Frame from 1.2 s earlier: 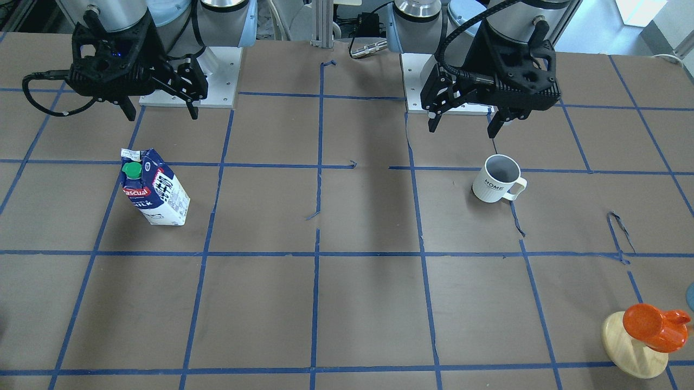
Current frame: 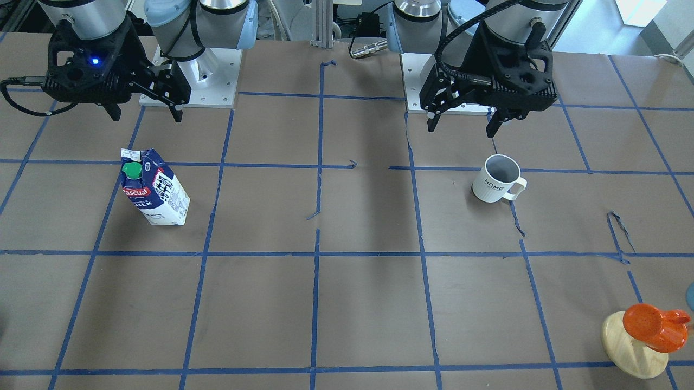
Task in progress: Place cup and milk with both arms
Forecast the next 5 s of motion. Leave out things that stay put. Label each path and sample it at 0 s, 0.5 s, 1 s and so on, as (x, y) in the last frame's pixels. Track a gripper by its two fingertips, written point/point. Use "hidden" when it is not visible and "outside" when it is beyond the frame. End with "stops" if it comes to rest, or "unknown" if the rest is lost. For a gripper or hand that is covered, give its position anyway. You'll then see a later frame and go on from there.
white mug: (498, 179) (498, 179) (498, 179) (498, 179) (498, 179) (498, 179) (497, 179) (495, 180) (483, 185) (433, 193) (380, 201)
robot's left gripper: (486, 134)/(432, 129) (485, 123)/(433, 119) (485, 123)/(433, 119) (485, 125)/(433, 121) (493, 141)/(445, 137) (508, 171)/(469, 166) (503, 168)/(468, 163) (487, 167)/(469, 165) (483, 176)/(481, 176) (441, 186)/(440, 186) (367, 191)/(365, 191)
robot's right gripper: (178, 119)/(123, 118) (177, 120)/(121, 119) (177, 121)/(122, 120) (177, 122)/(122, 121) (173, 127)/(118, 126) (149, 150)/(96, 146) (155, 174)/(104, 172) (158, 183)/(111, 181) (160, 180)/(115, 177) (151, 179)/(112, 176) (153, 175)/(119, 172)

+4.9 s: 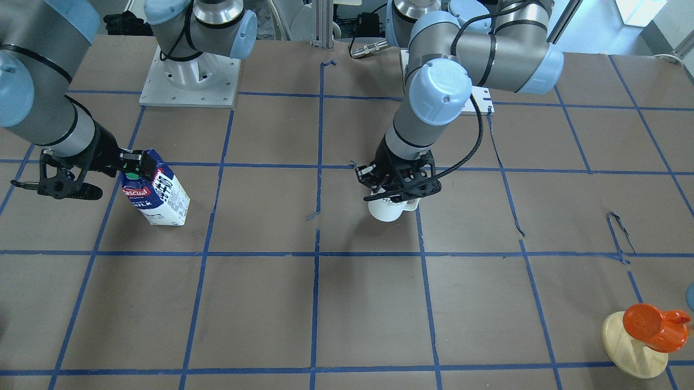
blue and white milk carton: (155, 190) (150, 192) (144, 195) (153, 203) (186, 218) (230, 221) (257, 221) (265, 222) (268, 223) stops
white mug: (390, 199) (355, 209) (330, 218) (314, 223) stops
robot's left gripper: (379, 189)/(377, 189) (320, 207)/(318, 208) (300, 214)/(298, 215) (317, 217)/(289, 225) (361, 215)/(318, 216) (415, 168)/(369, 162) (463, 142)/(414, 138) (472, 151)/(421, 146) (483, 144)/(432, 142) (482, 141)/(430, 138) (486, 137)/(434, 134)
robot's right gripper: (153, 175)/(119, 172) (152, 174)/(122, 171) (143, 176)/(125, 175) (134, 185)/(115, 184) (180, 201)/(161, 199) (232, 203)/(213, 201) (259, 202)/(241, 200) (267, 204)/(249, 202) (274, 205)/(256, 203) (279, 206)/(248, 203) (247, 201)/(199, 197)

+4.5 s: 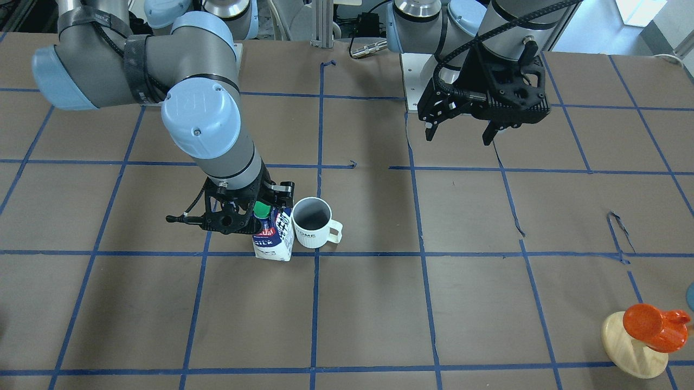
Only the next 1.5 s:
robot's right gripper: (279, 206)/(249, 203) (250, 201)/(202, 198) (204, 166)/(151, 163) (200, 159)/(147, 155)

